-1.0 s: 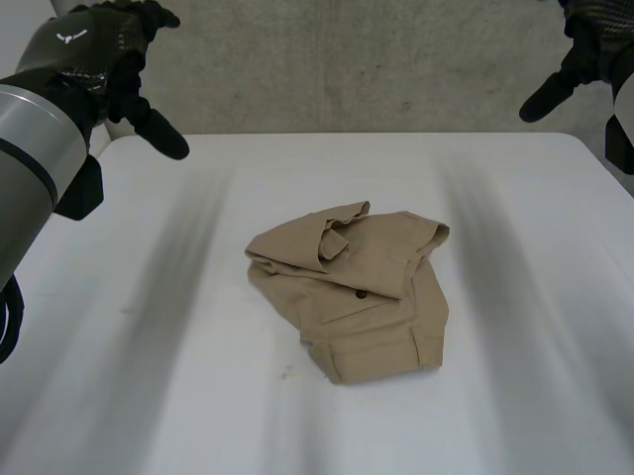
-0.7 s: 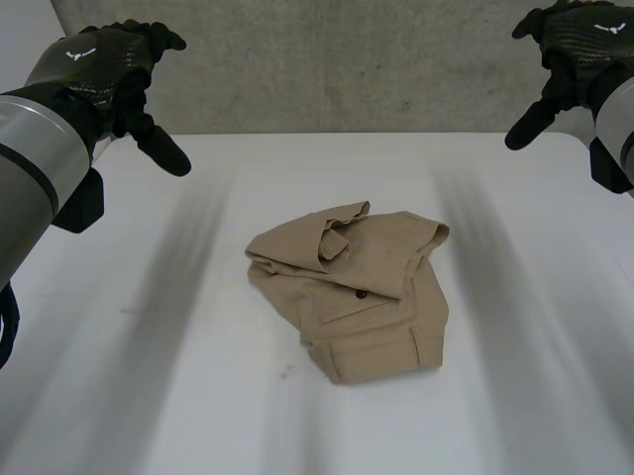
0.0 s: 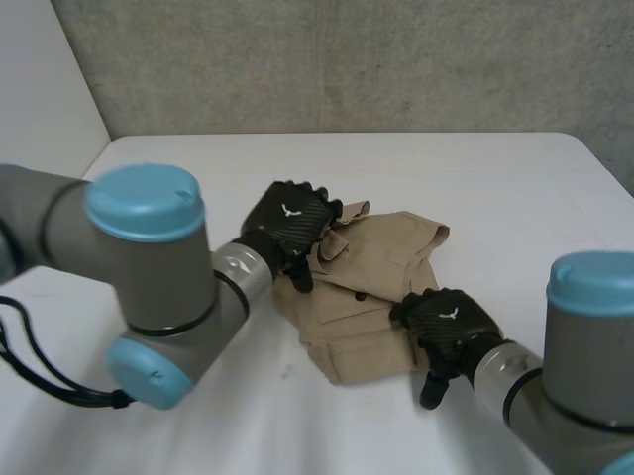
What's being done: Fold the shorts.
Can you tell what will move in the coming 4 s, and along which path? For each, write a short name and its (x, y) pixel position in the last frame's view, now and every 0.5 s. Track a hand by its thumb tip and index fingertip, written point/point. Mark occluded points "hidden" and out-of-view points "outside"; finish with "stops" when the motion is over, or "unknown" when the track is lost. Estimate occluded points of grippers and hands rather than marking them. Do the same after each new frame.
khaki shorts: (354, 287) (345, 267) (337, 230) (345, 364) (344, 363) (342, 358) (320, 136) (313, 226) (316, 241)
left black-gloved robot hand: (305, 288)/(338, 206) (287, 209)/(286, 168) (178, 205)/(195, 174) (207, 372)/(235, 261) (322, 326)/(353, 237) (333, 323)/(357, 266) (209, 71)/(211, 44) (215, 254)/(215, 187) (236, 266)/(243, 177)
right black-gloved robot hand: (429, 403)/(394, 314) (397, 332)/(408, 259) (459, 114)/(433, 51) (468, 336)/(401, 255) (493, 298)/(474, 221) (465, 308)/(457, 269) (478, 68)/(463, 46) (422, 259)/(395, 210) (421, 313)/(383, 267)

